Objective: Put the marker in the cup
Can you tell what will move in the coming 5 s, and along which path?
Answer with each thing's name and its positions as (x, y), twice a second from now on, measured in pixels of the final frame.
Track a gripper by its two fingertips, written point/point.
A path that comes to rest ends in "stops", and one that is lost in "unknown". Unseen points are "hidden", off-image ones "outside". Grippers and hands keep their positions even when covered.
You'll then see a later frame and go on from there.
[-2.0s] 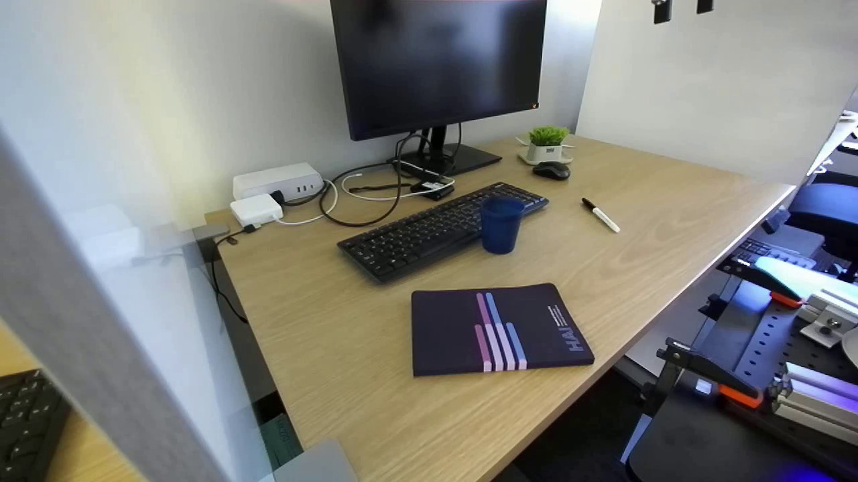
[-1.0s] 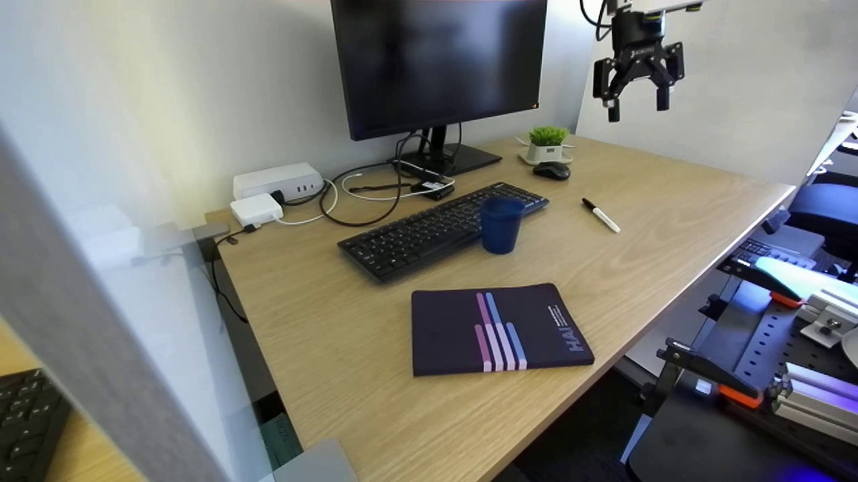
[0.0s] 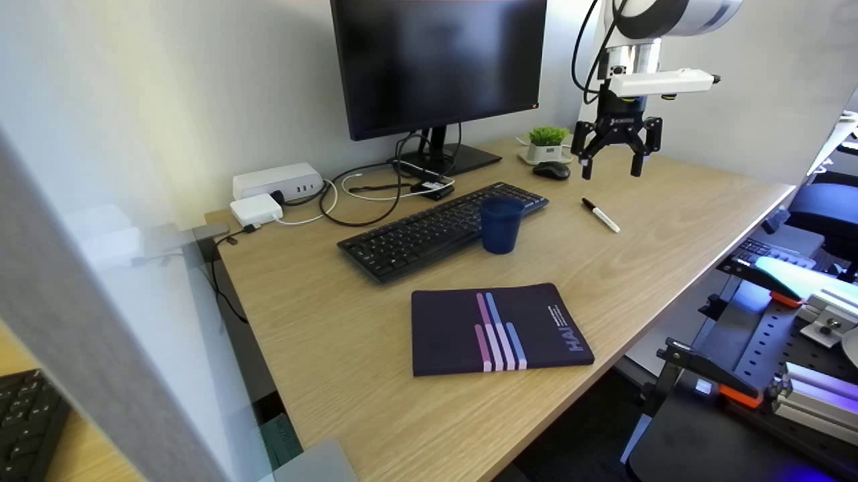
white marker with black cap: (601, 216) (601, 216) (601, 216) (601, 216) (601, 216) (600, 216) (594, 209) (580, 167) (563, 102) (544, 59) (524, 57)
gripper: (633, 174)/(589, 178) (624, 189)/(581, 191) (627, 204)/(585, 206) (627, 209)/(586, 212) (625, 212)/(585, 215) (612, 217)/(592, 218) (601, 216)/(595, 216) (583, 172)/(577, 172) (564, 92)/(558, 93) (543, 51)/(536, 52) (524, 53)/(516, 54)

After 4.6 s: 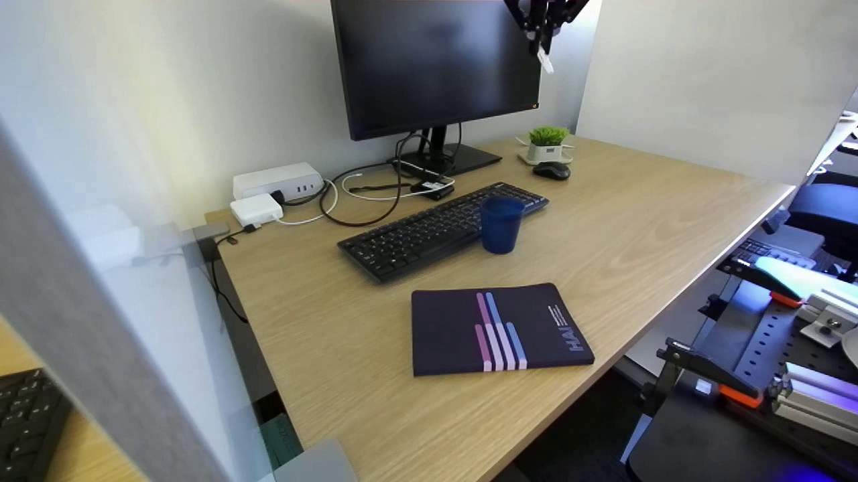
white marker with black cap: (540, 51) (521, 59) (512, 75) (521, 105) (530, 135) (532, 151) (529, 158) (524, 162) (518, 164) (512, 167) (512, 153)
gripper: (540, 50)/(532, 51) (520, 55)/(512, 57) (513, 70)/(505, 71) (518, 104)/(510, 106) (531, 142)/(523, 145) (528, 140)/(521, 143) (510, 150)/(502, 152) (502, 156)/(494, 158) (506, 160)/(499, 162) (495, 151)/(489, 153) (493, 137)/(487, 139)

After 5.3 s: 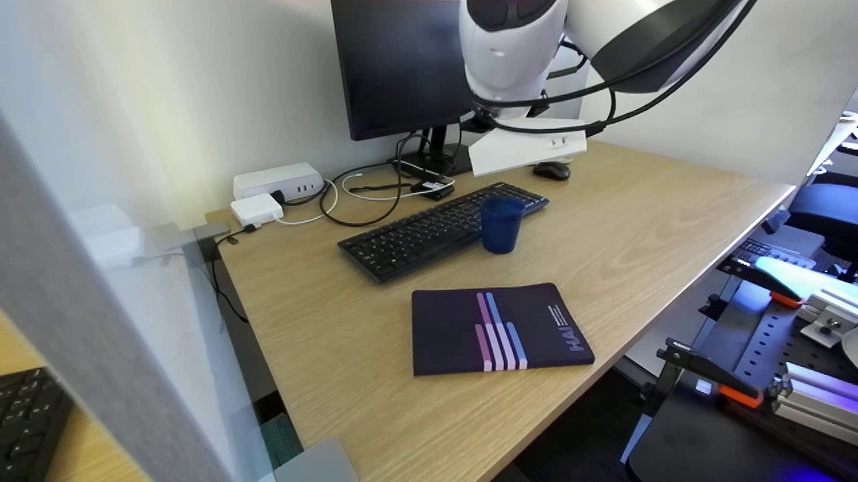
white marker with black cap: (512, 143) (524, 143) (524, 154) (521, 168) (509, 175) (500, 185) (499, 190) (501, 198) (502, 206) (499, 212) (496, 217)
gripper: (501, 129)/(494, 131) (512, 136)/(505, 138) (519, 152)/(511, 154) (516, 166)/(509, 168) (502, 167)/(496, 169) (494, 176)/(488, 179) (491, 181)/(485, 183) (495, 195)/(488, 197) (502, 204)/(495, 206) (513, 204)/(492, 210) (521, 184)/(474, 196)

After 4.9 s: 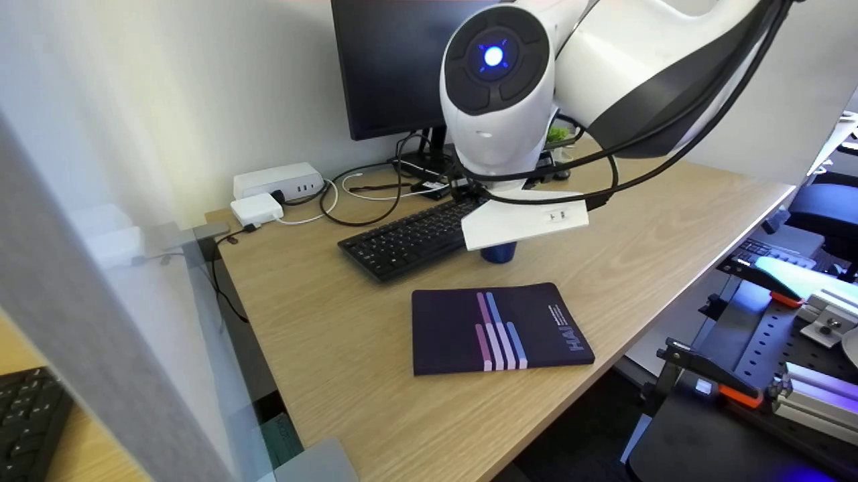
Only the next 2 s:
gripper: (521, 188)/(476, 199) (521, 145)/(467, 158) (555, 84)/(503, 94) (607, 64)/(555, 69) (649, 57)/(607, 53)

